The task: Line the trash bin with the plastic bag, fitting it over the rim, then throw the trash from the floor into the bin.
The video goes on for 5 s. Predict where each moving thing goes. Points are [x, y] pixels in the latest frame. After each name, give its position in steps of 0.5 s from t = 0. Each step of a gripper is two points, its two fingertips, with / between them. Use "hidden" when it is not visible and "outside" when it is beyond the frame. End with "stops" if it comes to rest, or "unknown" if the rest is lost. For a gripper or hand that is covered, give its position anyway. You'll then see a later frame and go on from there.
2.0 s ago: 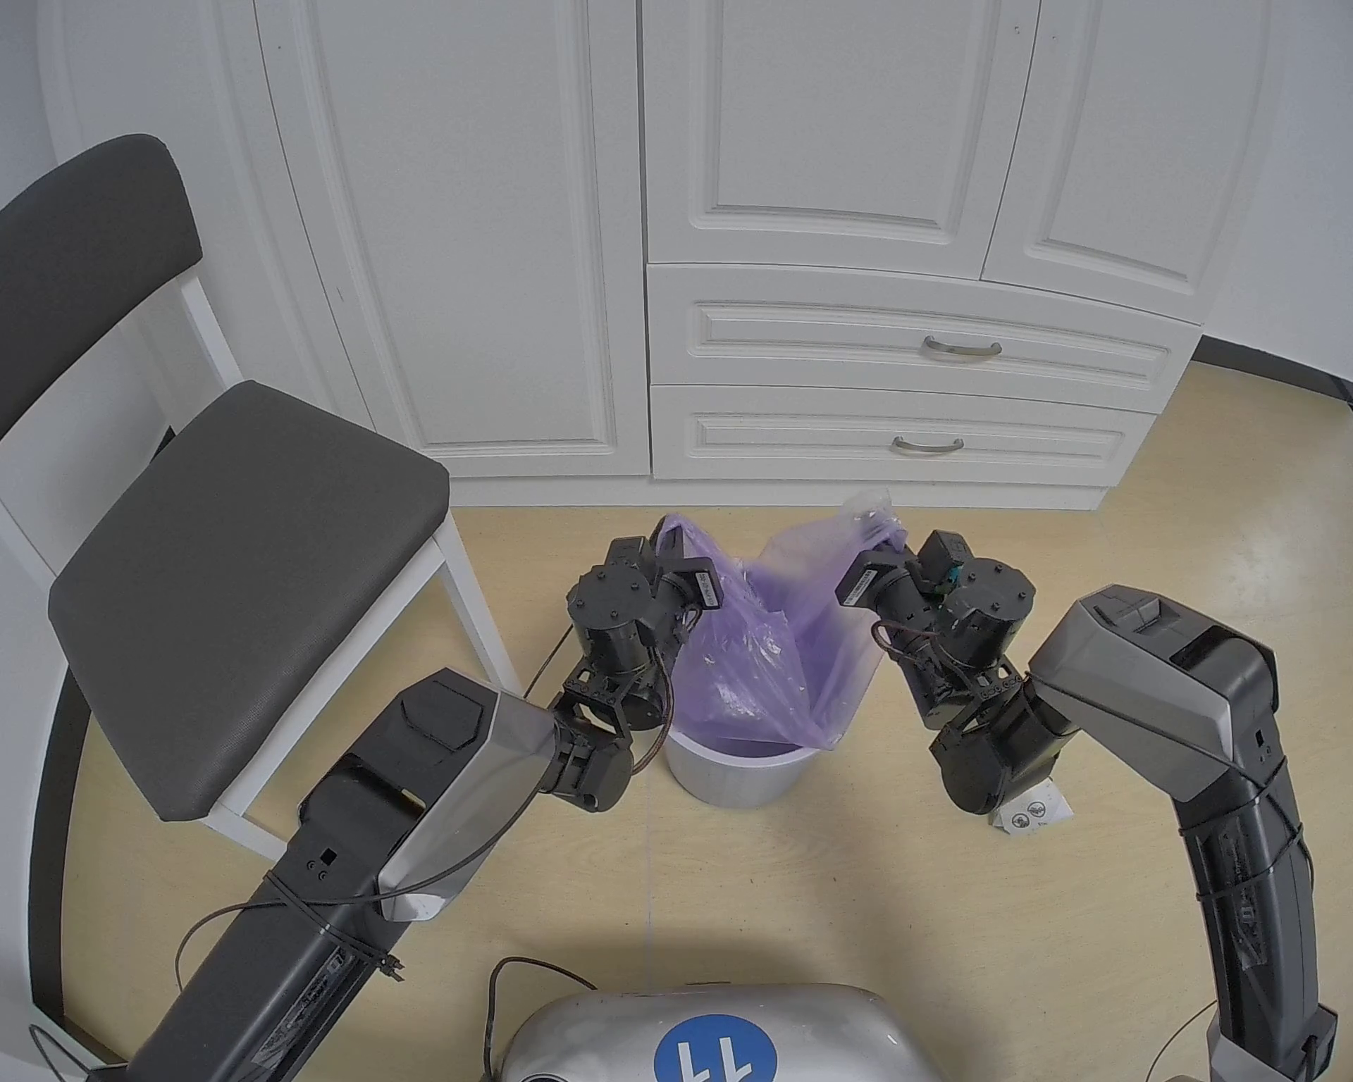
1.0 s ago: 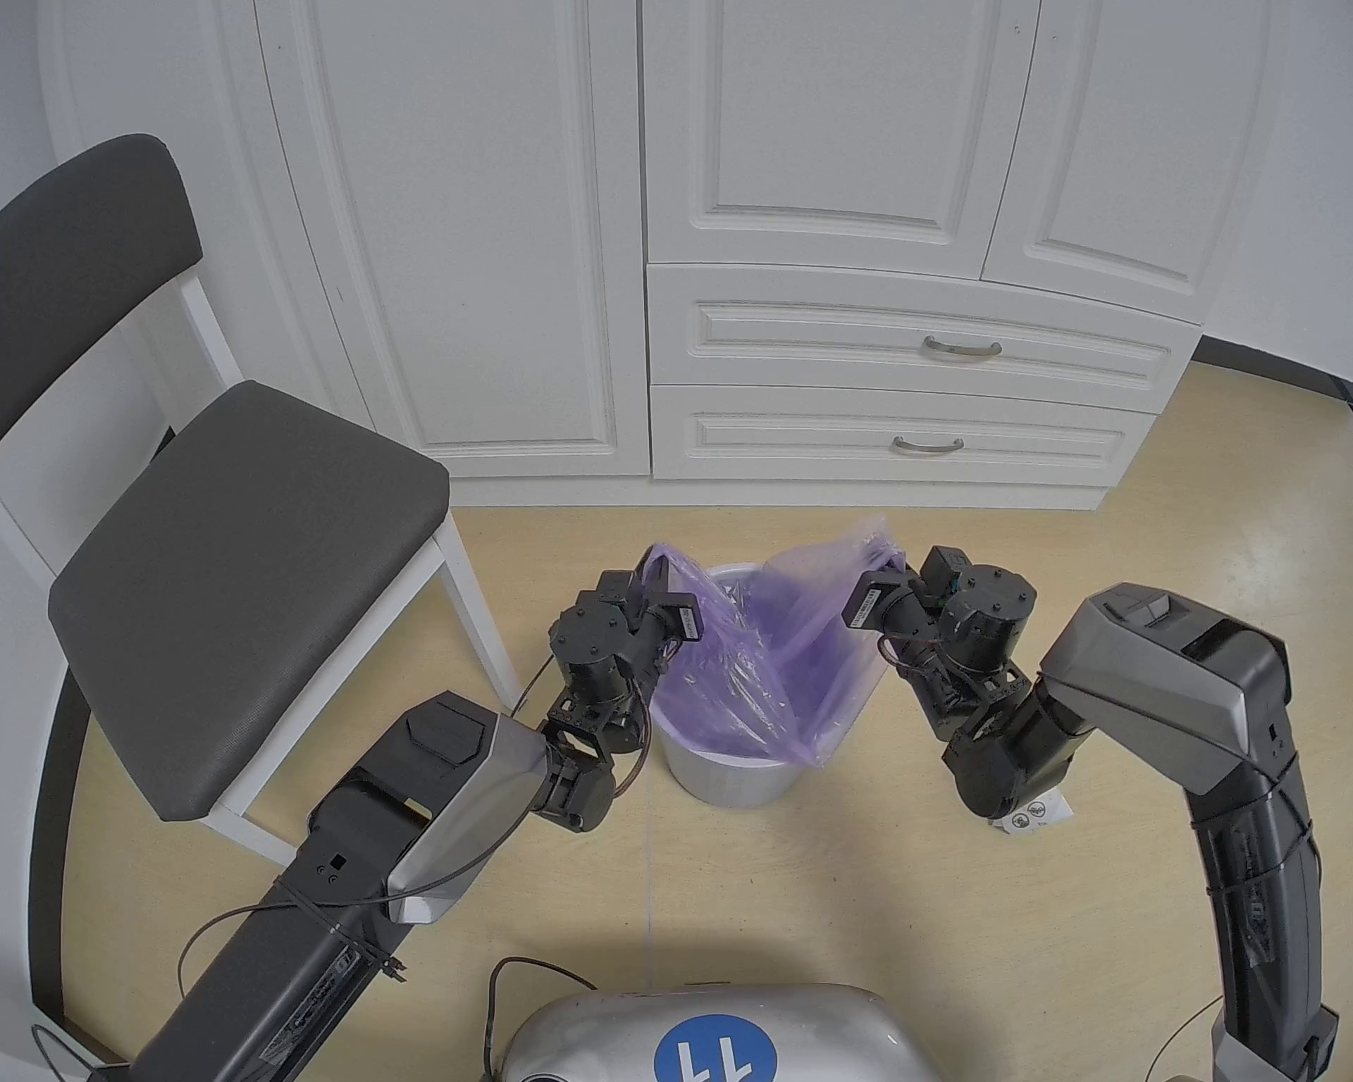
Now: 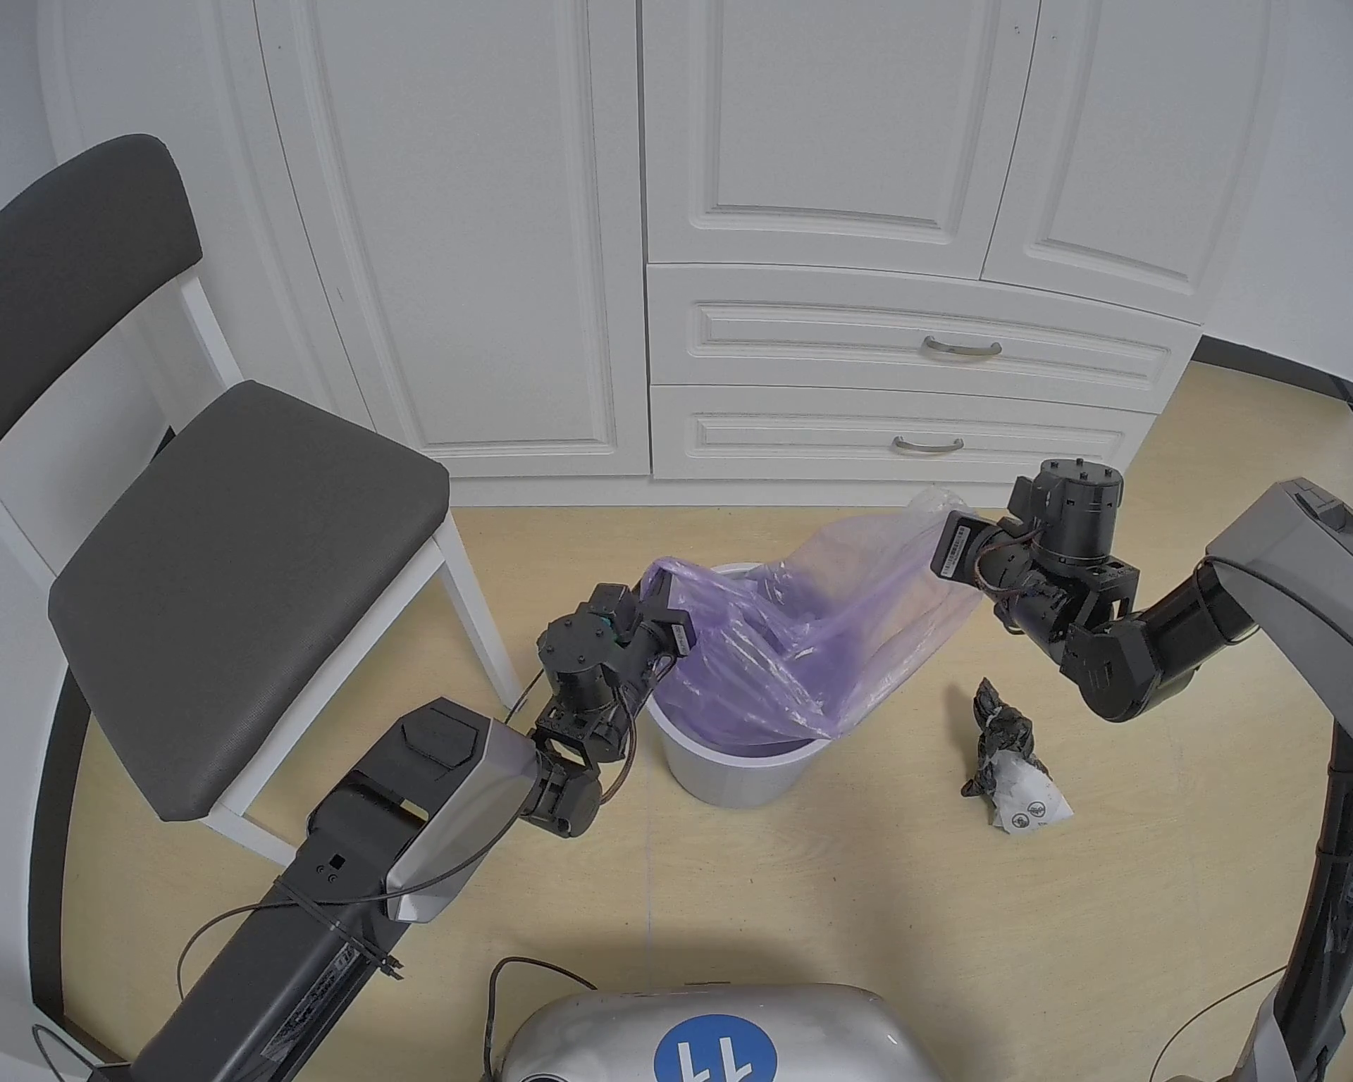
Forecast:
translucent purple plastic bag: [795, 630] [776, 651] [771, 660] [766, 669] [761, 678] [761, 694] [759, 702] [752, 699] [751, 715] [762, 715] [769, 719]
robot's left gripper: [661, 567]/[666, 568] [649, 544]/[653, 545] [643, 586]/[648, 586] [588, 567]/[594, 567] [558, 576]/[563, 576] [549, 600]/[554, 600] [572, 624]/[577, 625] [570, 614]/[574, 614] [572, 643]/[577, 643] [585, 617]/[590, 617] [579, 623]/[584, 623]
robot's right gripper: [951, 522]/[955, 523] [910, 560]/[915, 560] [912, 589]/[917, 589] [949, 653]/[953, 652] [981, 684]/[986, 683] [1005, 721]/[1009, 718] [978, 697]/[982, 695] [927, 696]/[931, 695] [901, 730]/[980, 708] [924, 720]/[1007, 671] [907, 756]/[950, 702]

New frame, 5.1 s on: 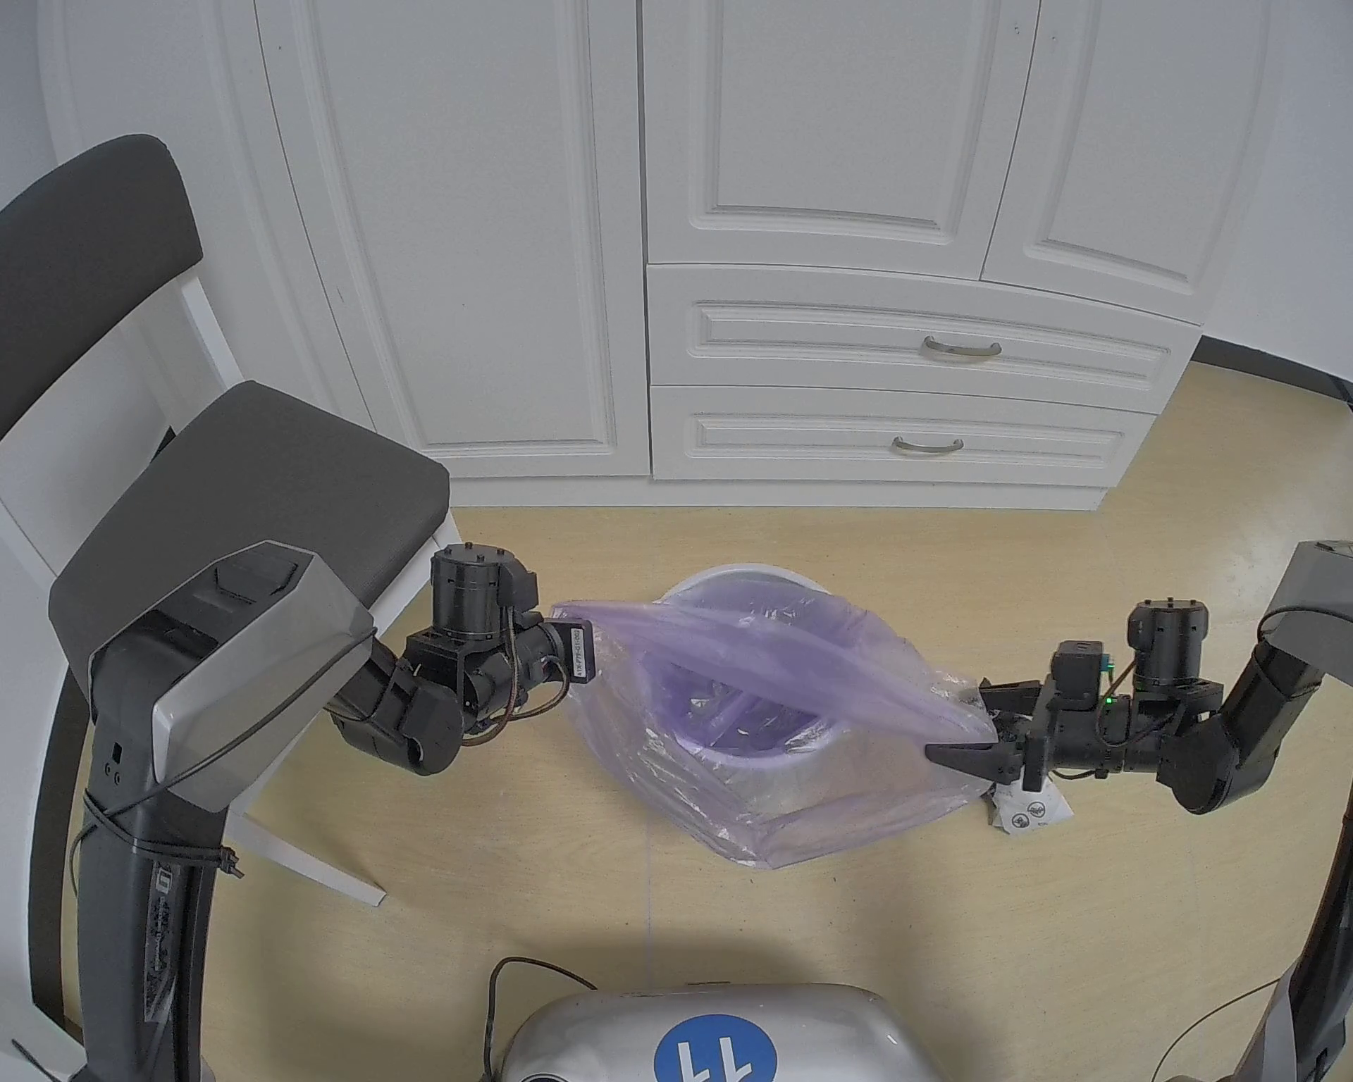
translucent purple plastic bag: [769, 721] [763, 720] [757, 719] [752, 718] [749, 711] [754, 684] [757, 667] [758, 664] stops
robot's left gripper: [574, 625]/[579, 625] [550, 628]/[555, 628] [564, 628]/[569, 628] [527, 634]/[613, 639] [522, 625]/[614, 633] [520, 610]/[612, 617] [517, 593]/[610, 598] [523, 582]/[616, 587] [528, 580]/[620, 583] [537, 623]/[625, 602] [531, 608]/[614, 578]
robot's right gripper: [931, 751]/[963, 699] [975, 744]/[1007, 696] [879, 680]/[961, 632] [771, 664]/[851, 604] [755, 672]/[808, 629] [782, 614]/[786, 612] [793, 490]/[798, 489] [737, 511]/[823, 490] [782, 547]/[877, 546] [865, 585]/[950, 608] [881, 611]/[958, 636]

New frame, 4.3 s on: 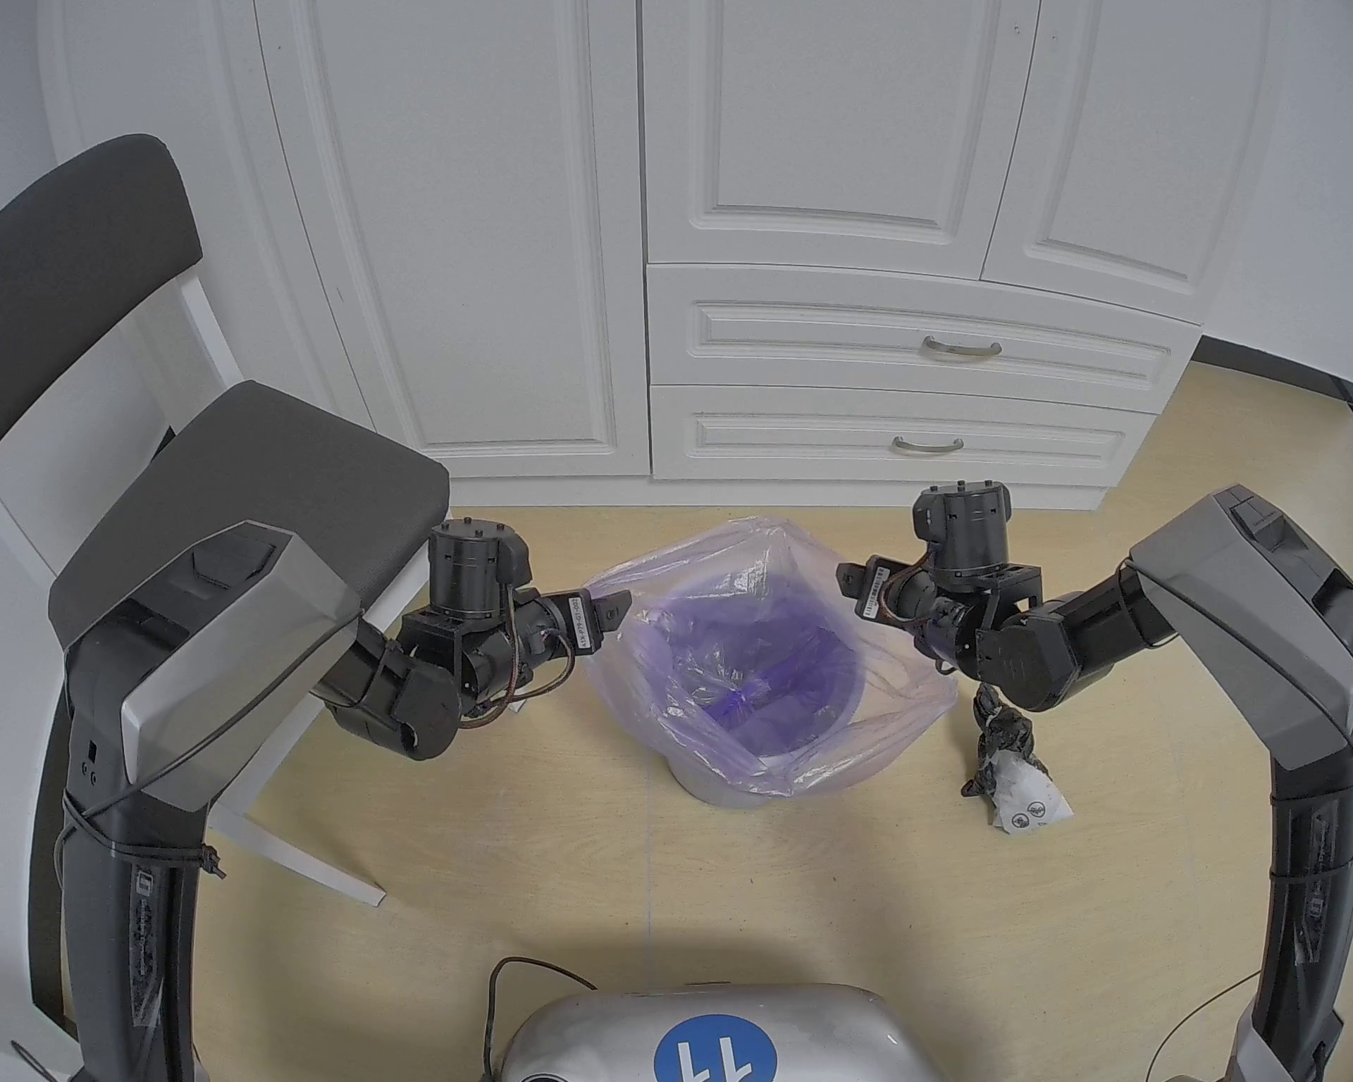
translucent purple plastic bag: [759, 659] [758, 656] [757, 653] [755, 647] [751, 634] [751, 636] [751, 641] [751, 639] [746, 651] [746, 678] [746, 687]
robot's left gripper: [536, 608]/[624, 597] [534, 606]/[619, 576] [527, 606]/[606, 570] [529, 574]/[601, 532] [528, 541]/[597, 495] [532, 542]/[601, 497] [530, 550]/[601, 510] [532, 562]/[603, 524] [525, 591]/[599, 564] [523, 633]/[599, 619] [527, 650]/[604, 643]
robot's right gripper: [846, 570]/[935, 593] [880, 607]/[960, 629] [877, 598]/[947, 632] [879, 566]/[943, 605] [888, 541]/[952, 581] [870, 626]/[945, 647] [883, 637]/[954, 658] [889, 612]/[956, 639] [877, 596]/[941, 625] [865, 619]/[930, 646] [867, 642]/[934, 667]

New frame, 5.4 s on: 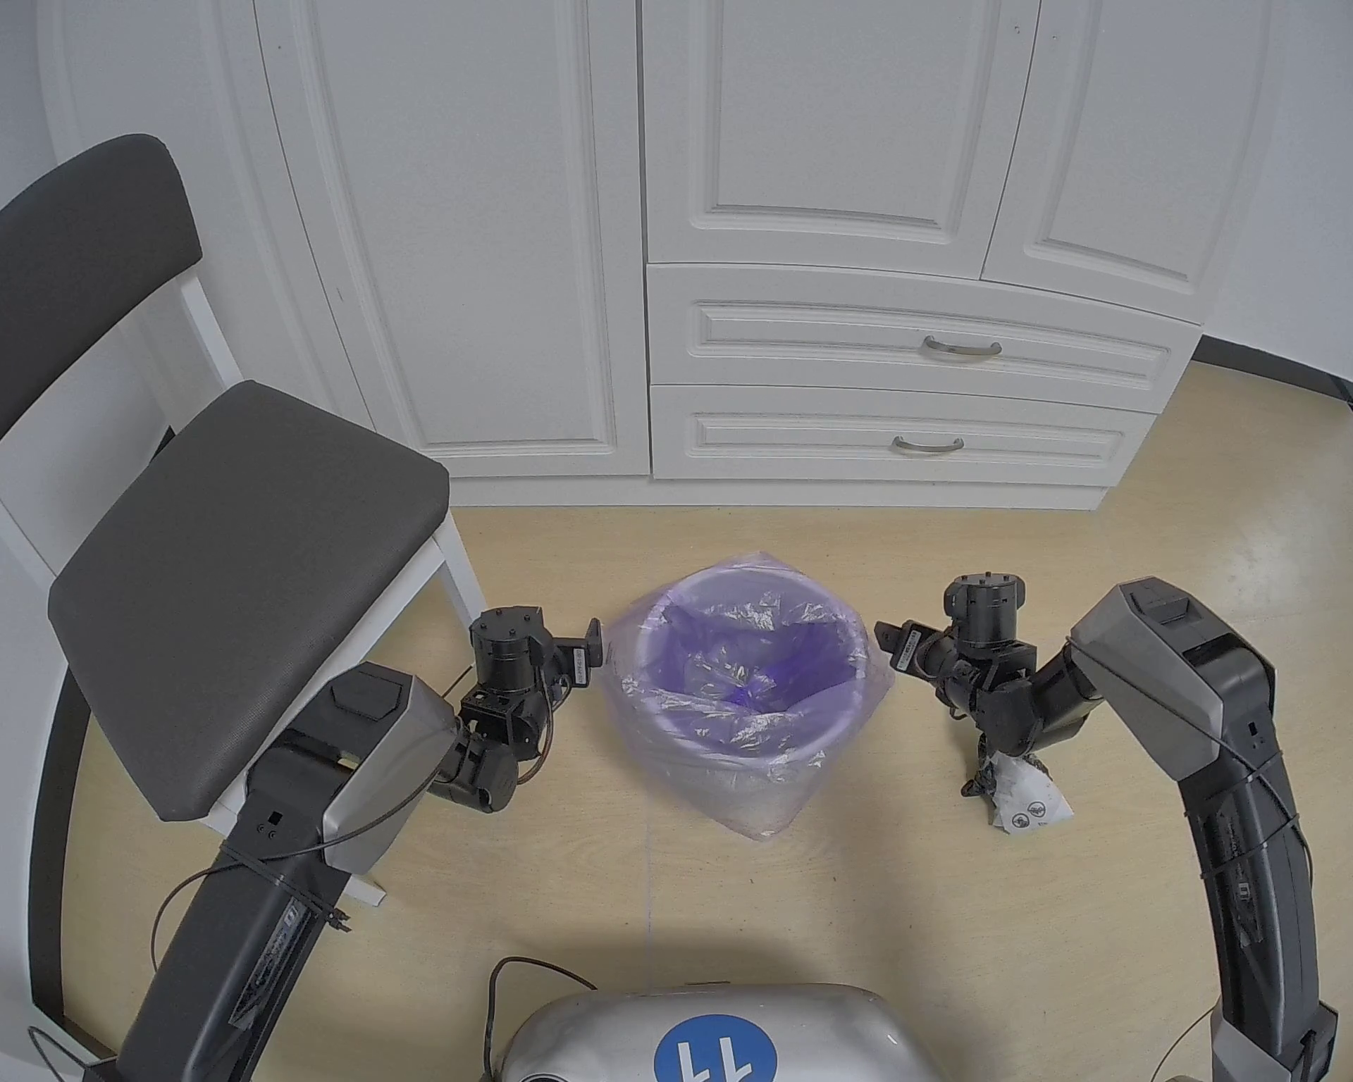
translucent purple plastic bag: [746, 687] [740, 691] [729, 704] [721, 697] [721, 700] [722, 700] [726, 699] [741, 697] [749, 695] [743, 698] [738, 710]
robot's left gripper: [512, 621]/[594, 624] [499, 579]/[587, 586] [537, 557]/[633, 567] [568, 576]/[668, 591] [571, 585]/[671, 602] [571, 581]/[671, 598] [570, 578]/[670, 595] [570, 583]/[669, 601] [566, 613]/[663, 637] [514, 635]/[605, 662] [511, 686]/[598, 719]
robot's right gripper: [882, 627]/[951, 651] [865, 685]/[943, 695] [820, 785]/[902, 771] [751, 832]/[838, 806] [772, 745]/[867, 722] [784, 677]/[877, 677] [828, 635]/[915, 646] [880, 604]/[963, 618] [882, 627]/[966, 637] [879, 637]/[964, 644] [879, 672]/[964, 671]

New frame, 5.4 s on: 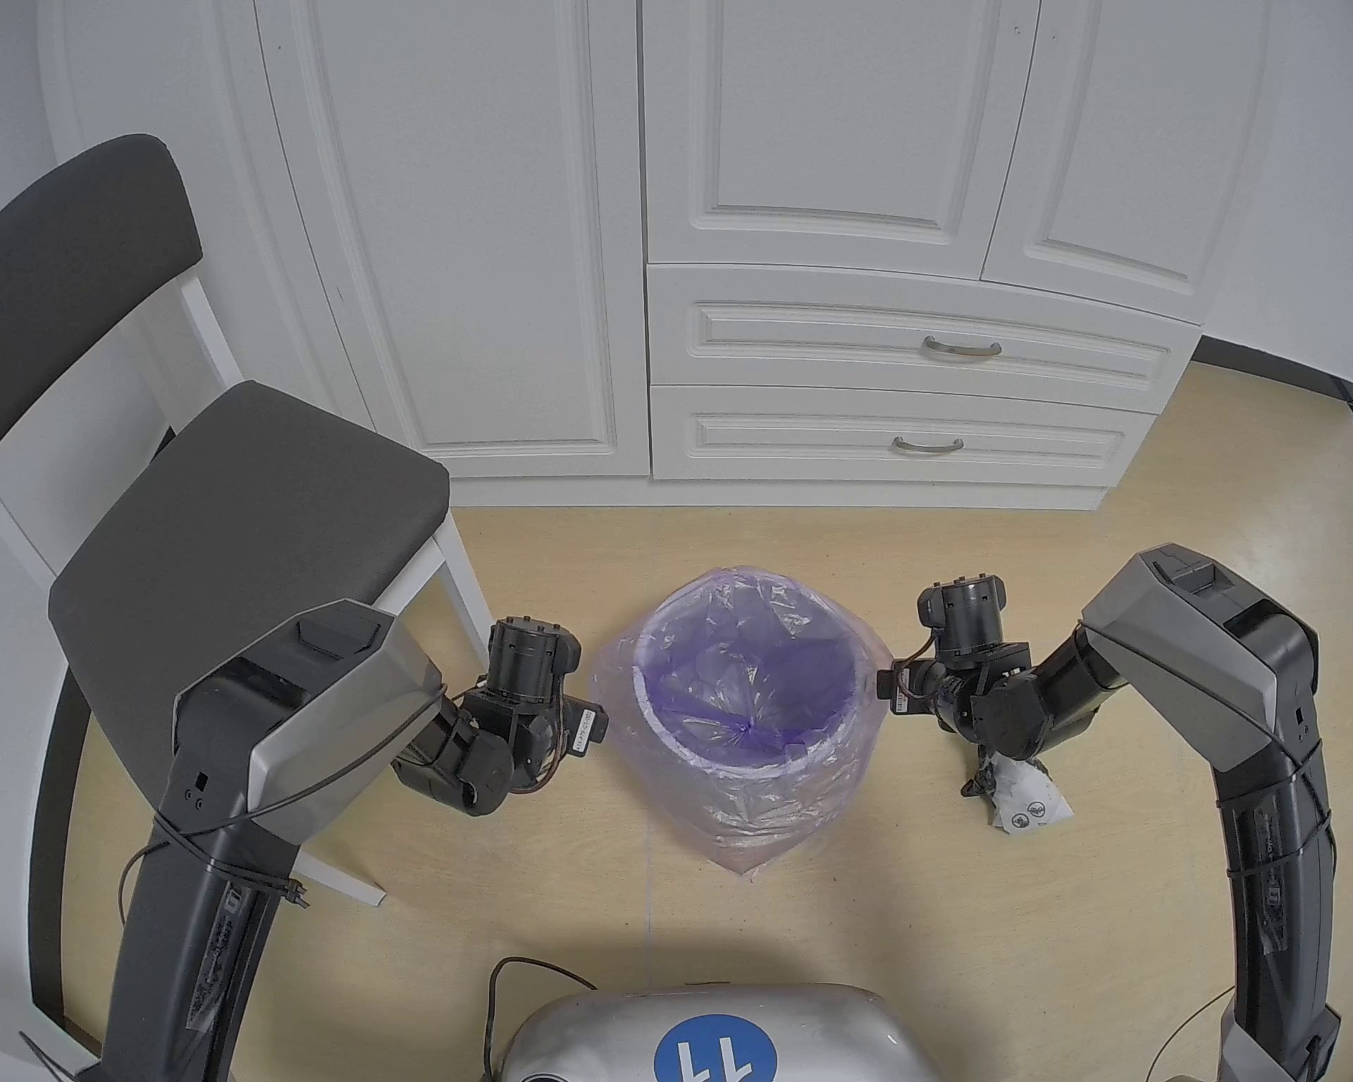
robot's left gripper: [509, 681]/[594, 709] [510, 664]/[596, 677] [492, 673]/[578, 694] [491, 663]/[578, 682] [500, 619]/[589, 630] [530, 633]/[617, 633] [535, 662]/[617, 657] [534, 672]/[615, 665] [502, 667]/[587, 672] [485, 639]/[577, 656] [496, 601]/[592, 625]
robot's right gripper: [886, 675]/[970, 672] [890, 656]/[973, 659] [891, 659]/[973, 661] [869, 680]/[943, 694] [860, 692]/[931, 710] [858, 695]/[928, 714] [856, 694]/[926, 713] [857, 693]/[926, 713] [871, 703]/[949, 709] [893, 727]/[977, 699] [847, 758]/[927, 739]

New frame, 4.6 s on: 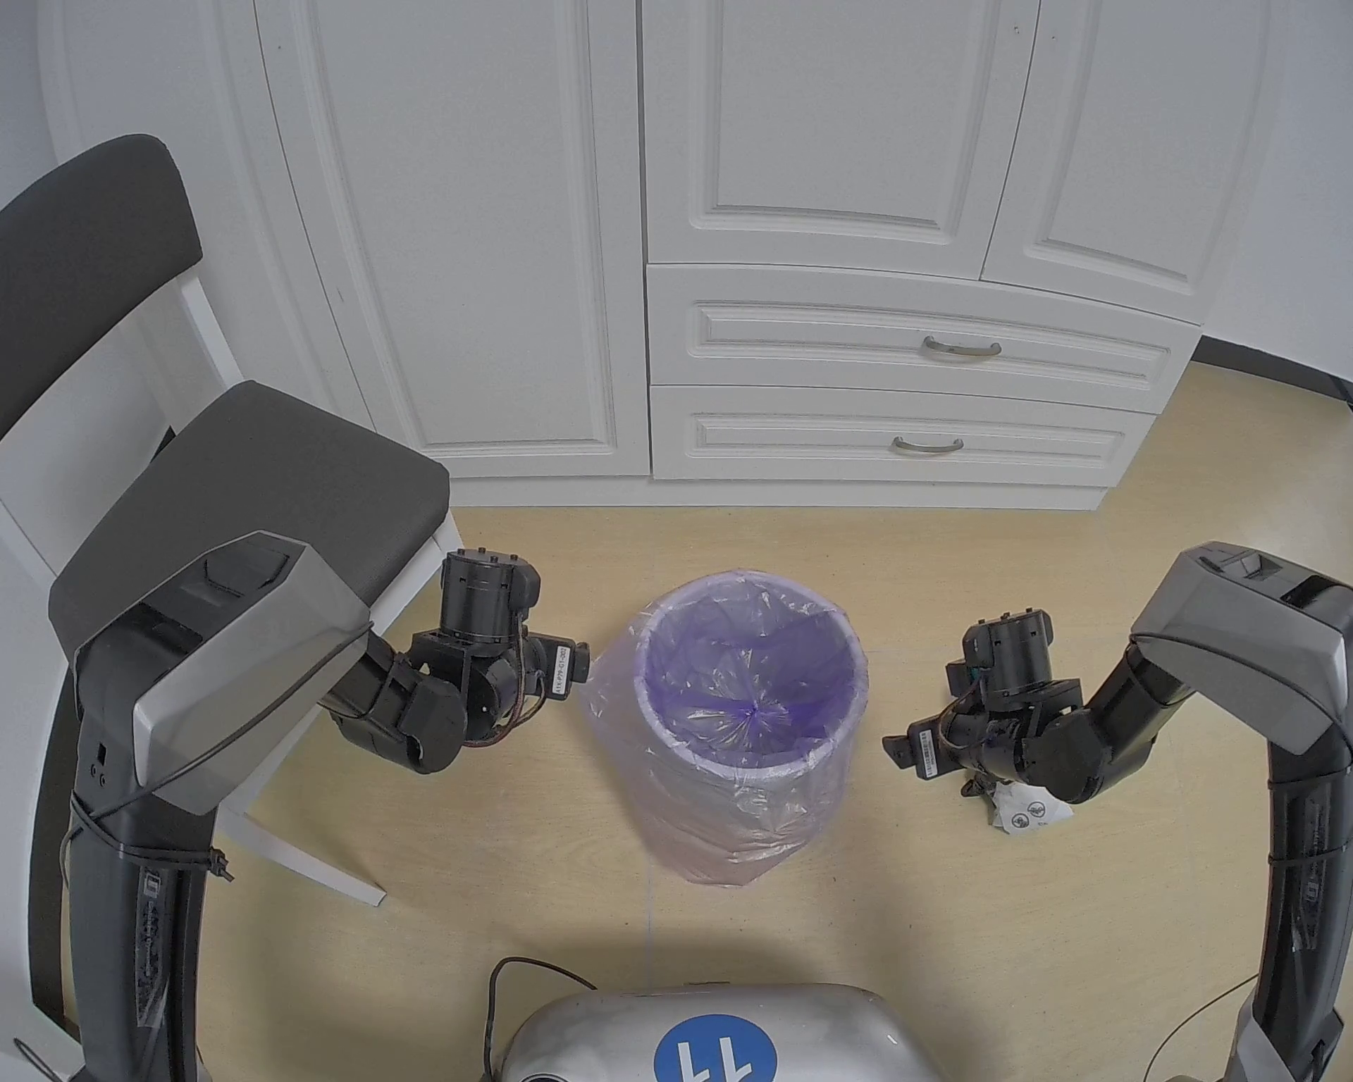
translucent purple plastic bag: [729, 721] [731, 719] [731, 703] [737, 689] [747, 678] [757, 668] [757, 663] [755, 658] [753, 658] [754, 664] [755, 671]
white round trash bin: [746, 691] [746, 689] [741, 672] [742, 660] [748, 653] stops
robot's left gripper: [487, 632]/[580, 649] [497, 599]/[594, 625] [496, 586]/[594, 613] [496, 572]/[595, 597] [499, 571]/[598, 596] [498, 572]/[597, 597] [499, 573]/[598, 599] [506, 573]/[605, 599] [511, 578]/[611, 604] stops
robot's right gripper: [890, 741]/[972, 712] [845, 755]/[925, 741] [839, 698]/[915, 708] [851, 615]/[917, 650] [908, 651]/[980, 667] [894, 755]/[966, 744] [847, 739]/[920, 740] [855, 705]/[927, 712] [857, 716]/[928, 723] [910, 670]/[980, 679] [860, 693]/[931, 707]

